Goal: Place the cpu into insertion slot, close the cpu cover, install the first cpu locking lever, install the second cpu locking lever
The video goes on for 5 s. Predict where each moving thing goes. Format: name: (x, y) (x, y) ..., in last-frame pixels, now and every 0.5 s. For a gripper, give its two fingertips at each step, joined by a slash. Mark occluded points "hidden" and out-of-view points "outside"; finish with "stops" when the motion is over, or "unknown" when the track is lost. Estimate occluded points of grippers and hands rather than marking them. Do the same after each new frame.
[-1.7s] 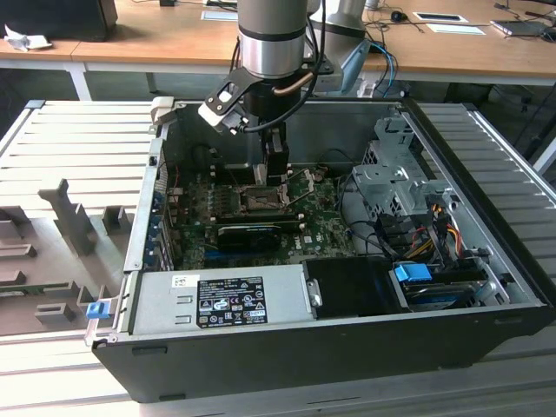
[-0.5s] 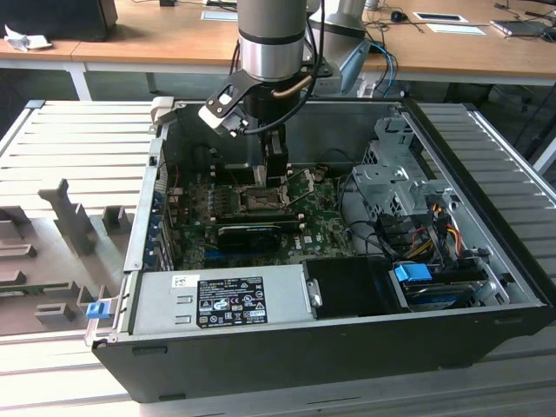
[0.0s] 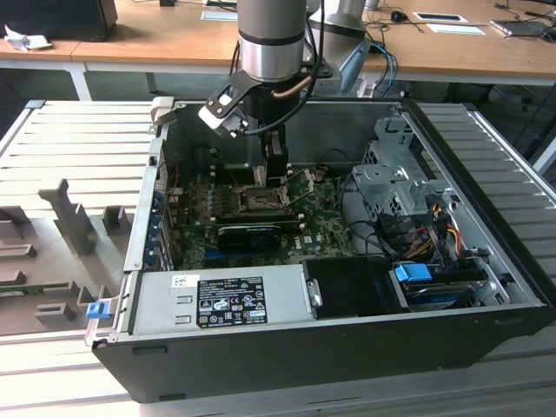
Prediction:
silver square CPU: (269, 176) (269, 176) (269, 177) (269, 177) (269, 177) (269, 178) (269, 179) (269, 180) (269, 182) (268, 185) (266, 188)
gripper: (276, 192)/(272, 173) (276, 192)/(272, 174) (276, 193)/(272, 174) (276, 193)/(272, 174) (276, 193)/(272, 175) (276, 194)/(272, 175) (276, 194)/(272, 175) (276, 195)/(272, 176) (276, 200)/(272, 181) stops

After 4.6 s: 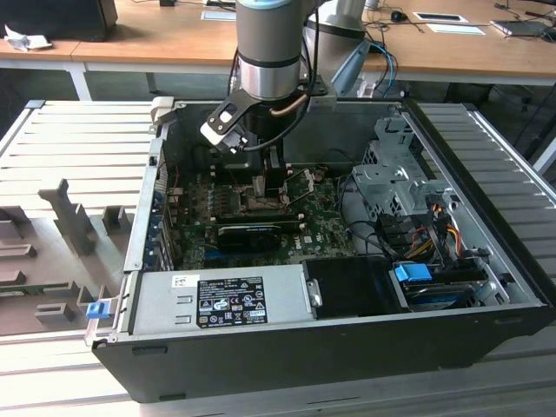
silver square CPU: (268, 186) (266, 189) (264, 191) (263, 193) (261, 195) stops
gripper: (275, 202)/(271, 184) (272, 203)/(268, 185) (268, 208)/(266, 190) (267, 209)/(265, 192) (266, 211)/(265, 194) (267, 214)/(265, 197) (267, 214)/(265, 196) (267, 215)/(265, 194) (267, 214)/(265, 194) (267, 211)/(265, 191) (267, 209)/(266, 195)

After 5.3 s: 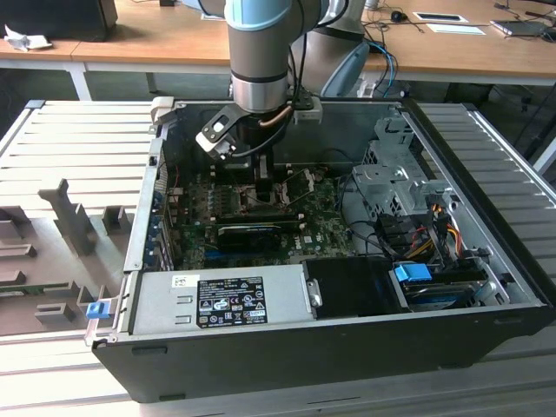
gripper: (267, 209)/(266, 198) (267, 203)/(267, 203) (267, 202)/(267, 202) (267, 201)/(267, 201) (272, 201)/(272, 200) (272, 197)/(272, 197) (272, 196)/(272, 195) stops

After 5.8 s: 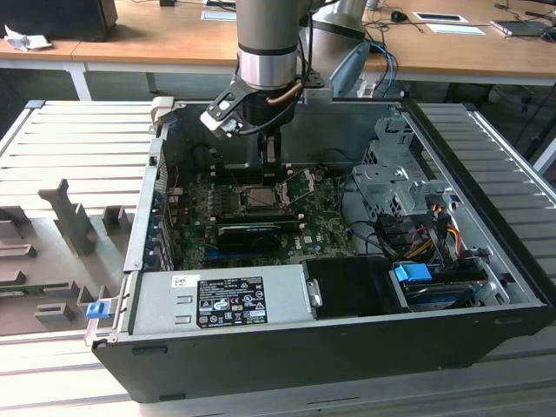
gripper: (273, 191)/(272, 190) (273, 190)/(273, 190) (274, 189)/(274, 189) (276, 189)/(276, 189) (277, 189)/(276, 189) (277, 189)/(277, 189) (277, 189)/(277, 189) (277, 189)/(277, 189) (277, 189)/(277, 189) (278, 187)/(278, 187) (284, 186)/(284, 186)

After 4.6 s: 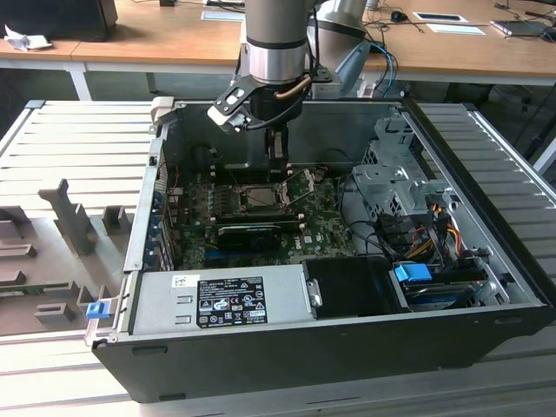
gripper: (278, 187)/(278, 186) (285, 186)/(285, 186) (299, 185)/(299, 185) (306, 182)/(306, 182) (312, 179)/(312, 179) (316, 180)/(316, 180) (318, 180)/(318, 180) (326, 180)/(325, 180) stops

